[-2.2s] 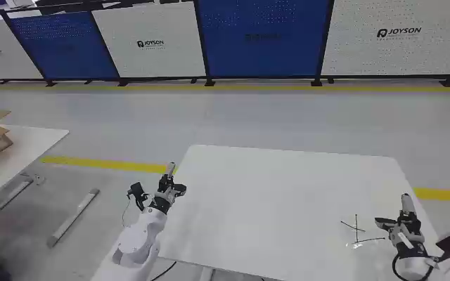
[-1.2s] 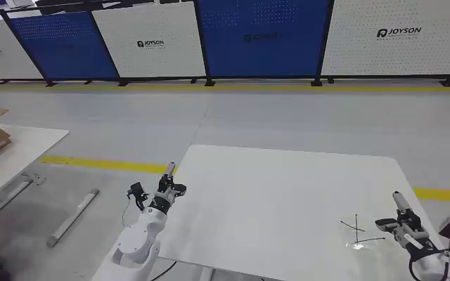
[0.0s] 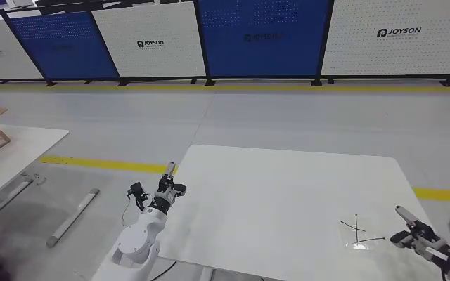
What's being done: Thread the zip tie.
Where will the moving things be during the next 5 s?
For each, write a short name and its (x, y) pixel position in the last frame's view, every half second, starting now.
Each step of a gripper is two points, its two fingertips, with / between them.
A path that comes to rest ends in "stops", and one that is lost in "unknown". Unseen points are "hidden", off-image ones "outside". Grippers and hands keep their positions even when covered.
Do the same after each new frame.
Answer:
black zip tie: (368, 240) (368, 240) (368, 240) (368, 240) (368, 240) (369, 240) (371, 238) (373, 236) (376, 235) (377, 230) (370, 221)
robot's right gripper: (398, 207)/(393, 235) (386, 212)/(390, 241) (388, 217)/(388, 242) (386, 219)/(388, 244) (384, 226)/(386, 243) (381, 229)/(383, 240) (379, 231)/(381, 238) (380, 233)/(380, 234) (393, 227)/(393, 228) (395, 225)/(394, 225) (392, 222)/(392, 222)

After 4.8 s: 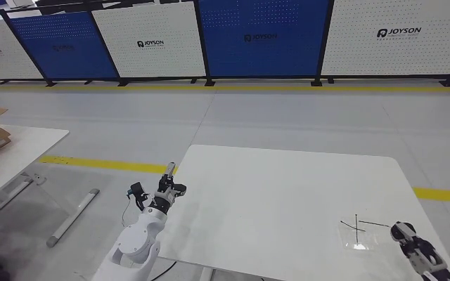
black zip tie: (375, 224) (361, 217) (347, 209) (347, 209) (347, 209) (343, 209) (322, 209) (304, 208) (289, 206) (280, 209) (272, 211)
robot's left gripper: (181, 185)/(172, 161) (181, 185)/(172, 161) (181, 185)/(172, 161) (185, 184)/(176, 160) (220, 198)/(218, 176) (226, 200)/(226, 178) (233, 206)/(232, 181) (234, 207)/(233, 182) (238, 212)/(235, 187) (255, 230)/(254, 203) (264, 238)/(263, 209)
robot's right gripper: (396, 221)/(396, 222) (393, 222)/(392, 222) (365, 207)/(365, 207) (366, 207)/(366, 207) (366, 207)/(366, 207) (363, 206)/(363, 206) (327, 204)/(327, 204) (311, 201)/(311, 201) (297, 200)/(297, 200) (288, 204)/(288, 204) (282, 204)/(282, 204)

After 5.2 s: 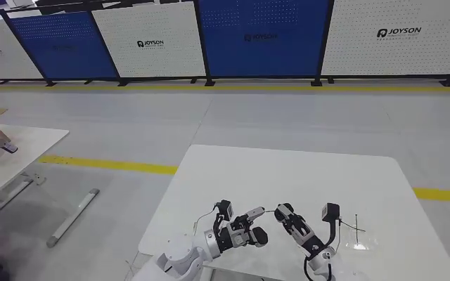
black zip tie: (268, 211) (268, 211) (268, 211) (268, 211) (268, 211) (268, 211) (267, 212) (265, 214) (262, 216) (262, 218) (268, 216)
robot's left gripper: (266, 234)/(263, 206) (265, 221)/(265, 203) (263, 215)/(263, 198) (266, 207)/(266, 200) (269, 210)/(269, 205) (269, 210)/(270, 207) (270, 208)/(270, 208) (269, 209)/(269, 209) (265, 215)/(265, 215) (265, 215)/(265, 215) (276, 214)/(277, 213)
robot's right gripper: (277, 205)/(277, 205) (278, 205)/(278, 205) (278, 205)/(278, 205) (278, 205)/(278, 205) (278, 205)/(278, 205) (278, 205)/(278, 205) (278, 205)/(278, 205) (286, 199)/(282, 208) (326, 201)/(308, 213) stops

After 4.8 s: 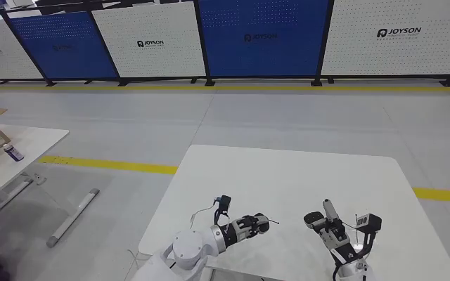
black zip tie: (264, 219) (275, 210) (273, 206) (273, 197) (275, 202) (277, 208) (281, 206) (275, 208) (275, 213) (283, 218) (285, 218)
robot's left gripper: (269, 217)/(269, 217) (281, 207)/(281, 207) (278, 203)/(278, 203) (281, 194)/(280, 194) (280, 197)/(280, 197) (282, 205)/(282, 204) (285, 205)/(285, 205) (280, 203)/(280, 203) (275, 204)/(275, 204) (284, 210)/(284, 210) (290, 216)/(290, 216)

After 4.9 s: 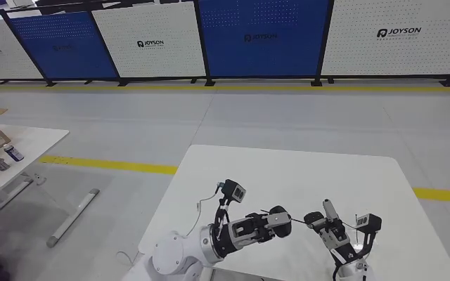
black zip tie: (285, 217) (287, 221) (287, 224) (285, 223) (283, 225) (281, 229) (276, 227) stops
robot's left gripper: (292, 214)/(292, 214) (291, 219)/(291, 219) (297, 224)/(297, 224) (291, 221)/(291, 221) (291, 220)/(291, 220) (291, 230)/(291, 230) (280, 225)/(280, 225) stops
robot's right gripper: (326, 201)/(308, 213) (326, 201)/(308, 213) (326, 201)/(308, 213) (326, 201)/(308, 213) (326, 201)/(308, 213) (326, 201)/(308, 213) (326, 201)/(308, 213) (320, 199)/(305, 211) (361, 185)/(358, 207) (355, 186)/(355, 209) (347, 191)/(371, 215)

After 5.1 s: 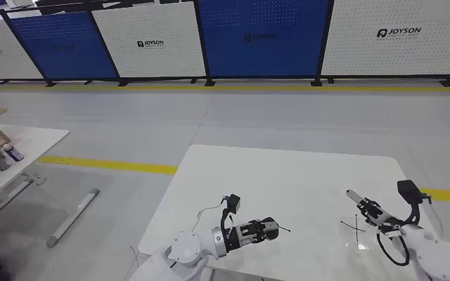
robot's right gripper: (347, 191)/(370, 215) (345, 191)/(371, 214) (346, 195)/(384, 213) (346, 200)/(387, 214) (348, 207)/(394, 221) (346, 213)/(390, 219) (345, 221)/(391, 220) (345, 221)/(391, 220) (343, 229)/(386, 220) (346, 234)/(387, 222) (344, 231)/(384, 222)

